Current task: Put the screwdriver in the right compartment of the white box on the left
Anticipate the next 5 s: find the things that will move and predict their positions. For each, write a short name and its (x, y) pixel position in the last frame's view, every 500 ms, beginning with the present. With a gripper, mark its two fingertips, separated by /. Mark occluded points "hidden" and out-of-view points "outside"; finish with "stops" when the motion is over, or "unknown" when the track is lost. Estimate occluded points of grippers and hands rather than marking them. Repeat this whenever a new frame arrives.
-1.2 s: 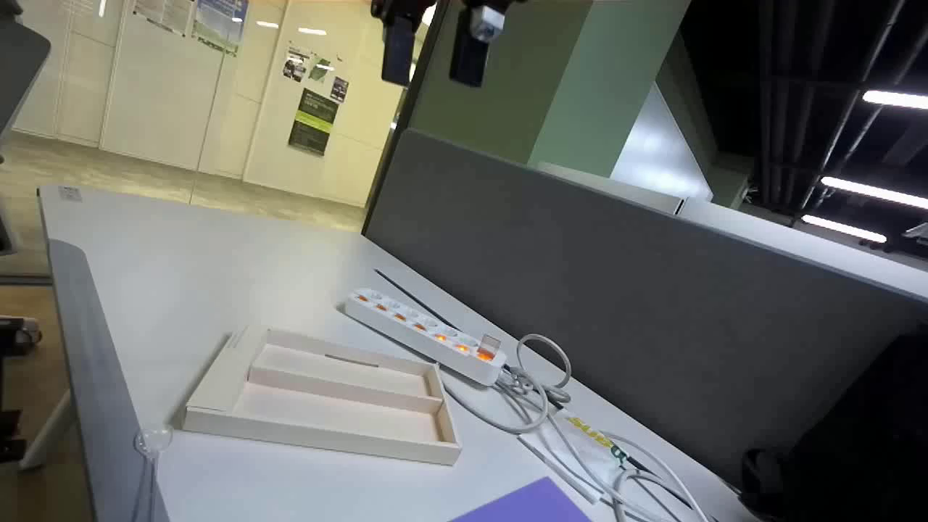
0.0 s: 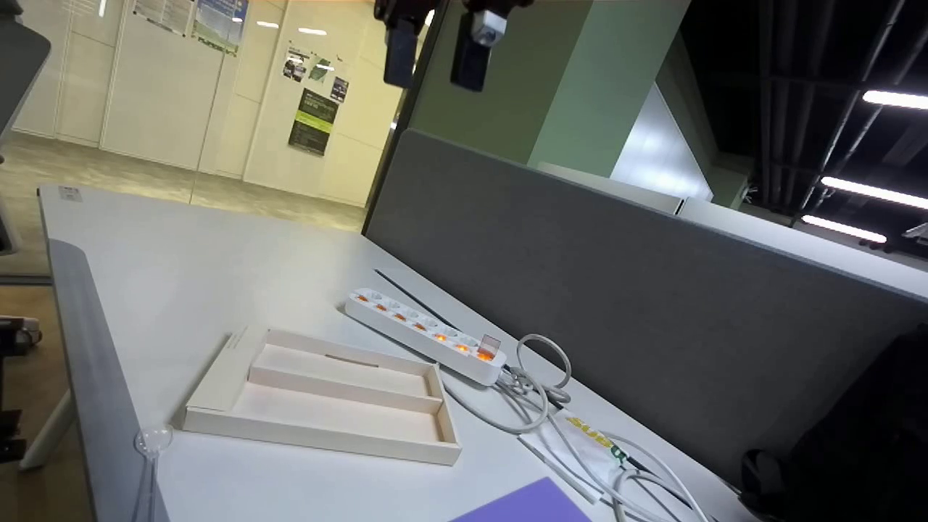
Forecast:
gripper: (463, 88)/(400, 86) (498, 168)/(446, 144) (537, 261)/(490, 214) (532, 287)/(493, 233) (542, 435)/(530, 345) (493, 489)/(530, 415) outside/(603, 464) outside/(619, 490) outside outside outside

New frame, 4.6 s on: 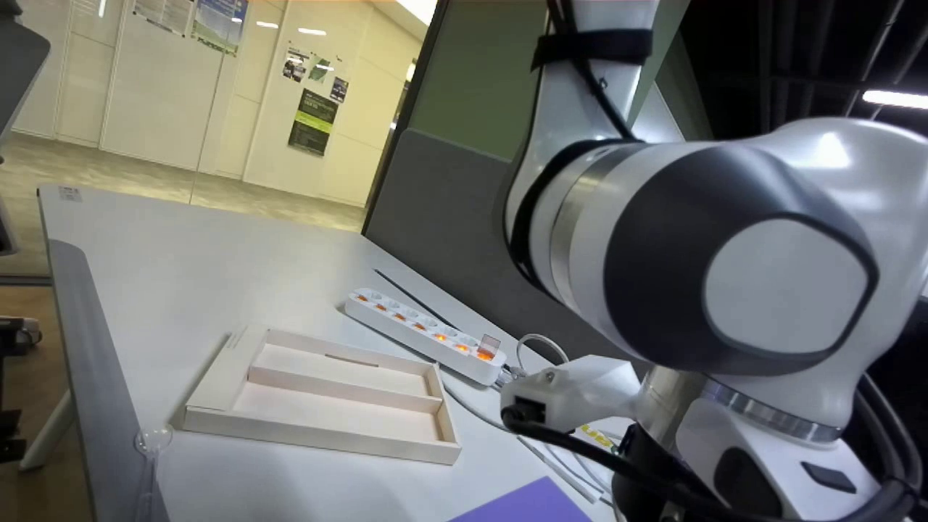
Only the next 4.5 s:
clear-handled screwdriver with red cap: hidden hidden hidden hidden (490, 511) (498, 423) (460, 397) (439, 402) (427, 412) (416, 423)
gripper: outside outside outside outside outside (538, 449)/(539, 438) (488, 411)/(489, 403) (464, 435)/(466, 427) (465, 435)/(466, 424) (464, 445)/(467, 418)

